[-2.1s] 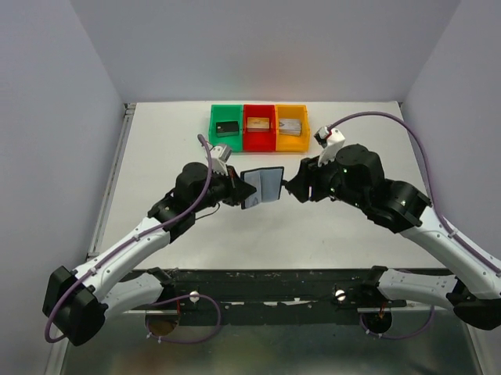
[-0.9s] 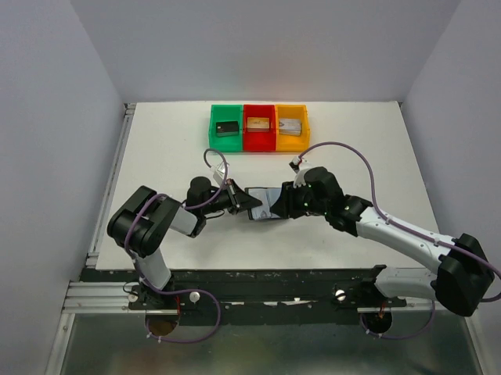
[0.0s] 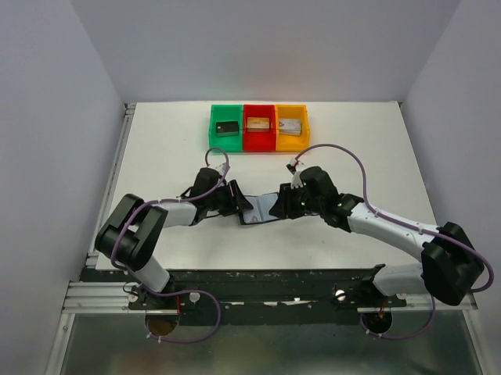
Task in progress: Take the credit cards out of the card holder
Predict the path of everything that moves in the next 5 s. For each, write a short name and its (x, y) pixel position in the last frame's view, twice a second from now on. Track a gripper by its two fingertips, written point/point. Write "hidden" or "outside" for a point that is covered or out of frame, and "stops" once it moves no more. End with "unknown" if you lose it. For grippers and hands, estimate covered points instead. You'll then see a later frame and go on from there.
robot's left gripper: (244, 210)/(253, 206) (230, 202)/(243, 199) (246, 204)/(250, 204) (244, 210)/(246, 210) (243, 212)/(244, 212) (241, 211)/(244, 210) (240, 209)/(243, 208) (239, 212)/(240, 212) stops
robot's right gripper: (270, 211)/(277, 210) (271, 210)/(279, 208) (264, 204)/(268, 203) (257, 211)/(261, 210) stops

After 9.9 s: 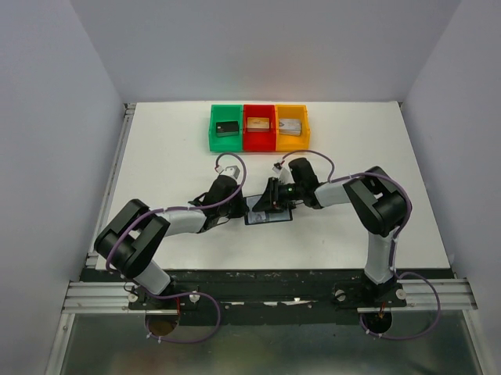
silver credit card: (258, 209) (258, 210) (259, 210) (260, 211) (261, 211) (264, 212) (266, 212) (269, 212) (276, 211) (284, 204) (281, 205)
robot's left gripper: (250, 210)/(250, 210) (251, 210)/(251, 210) (251, 211)/(251, 211) (251, 211)/(251, 211) (251, 211)/(251, 211) (251, 211)/(251, 211) (251, 211)/(251, 211) (251, 211)/(251, 211) (251, 211)/(251, 211) (244, 211)/(247, 211) (251, 189)/(263, 193)
robot's right gripper: (253, 210)/(257, 212) (254, 211)/(258, 212) (256, 212)/(259, 213) (257, 213)/(260, 214) (260, 213)/(264, 214) (263, 213)/(266, 214) (265, 213)/(268, 213) (269, 213)/(270, 213) (278, 214)/(278, 214) (287, 210)/(287, 210) (280, 205)/(280, 205)

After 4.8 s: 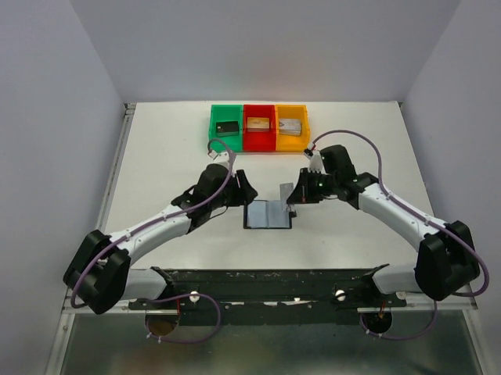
silver credit card: (287, 197) (273, 214) (265, 225) (264, 230) (266, 232) (265, 229) (261, 219) (231, 189) (202, 174) (198, 173) (198, 173)
robot's left gripper: (244, 194)/(258, 193) (248, 195)/(254, 206) (252, 211)/(253, 220) (255, 220)/(255, 221) (257, 224)/(257, 224) (258, 221)/(258, 224) (258, 223)/(258, 223) (216, 177)/(216, 177) (194, 172)/(194, 172) (190, 169)/(190, 169) (188, 170)/(193, 165)
robot's right gripper: (288, 201)/(288, 201) (270, 220)/(270, 220) (269, 231)/(269, 231) (267, 233)/(267, 233) (269, 236)/(269, 235) (268, 232)/(268, 232) (268, 233)/(268, 229) (283, 195)/(300, 180) (278, 205)/(296, 196) (273, 208)/(289, 200) (273, 209)/(289, 199)

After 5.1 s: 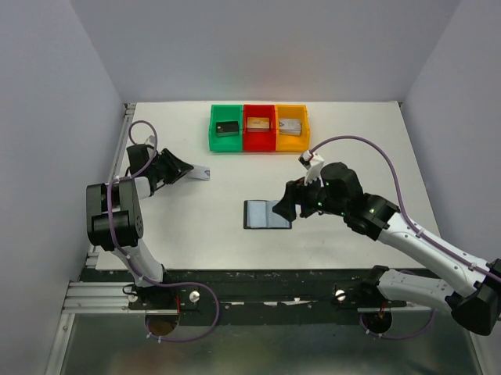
robot's left gripper: (187, 172)/(192, 166) (168, 171)/(177, 163) (214, 182)/(226, 178) (226, 197)/(236, 194) (226, 196)/(236, 193) (233, 195)/(243, 193) (257, 203)/(266, 202) (262, 204)/(271, 203) (264, 204)/(274, 203) (267, 204)/(277, 204) (267, 207)/(276, 207)
robot's right gripper: (273, 209)/(289, 199) (280, 202)/(300, 195) (285, 212)/(306, 206) (288, 212)/(304, 208) (295, 211)/(303, 210) (296, 211)/(296, 211) (289, 212)/(289, 212) (286, 208)/(286, 208) (287, 204)/(287, 204) stops

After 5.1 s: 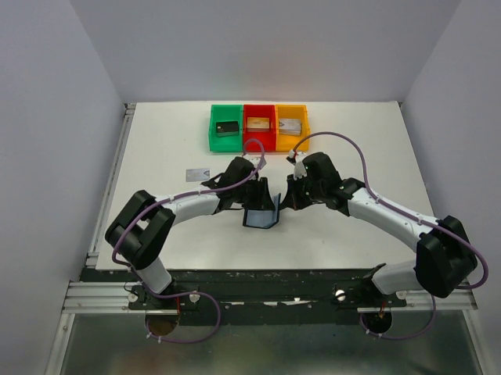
robot's left gripper: (267, 208)/(276, 208) (262, 207)/(271, 207) (255, 206)/(264, 205) (245, 200)/(255, 199) (253, 200)/(261, 200) (254, 201)/(259, 201) (249, 205)/(251, 205) (247, 211)/(249, 211) stops
robot's right gripper: (284, 203)/(284, 203) (284, 203)/(284, 203) (284, 203)/(284, 203) (285, 202)/(285, 202) (288, 208)/(297, 205) (279, 195)/(286, 192) (260, 205)/(264, 205) (259, 210)/(263, 210) (262, 212)/(267, 212) (263, 212)/(269, 212) (265, 210)/(271, 210)

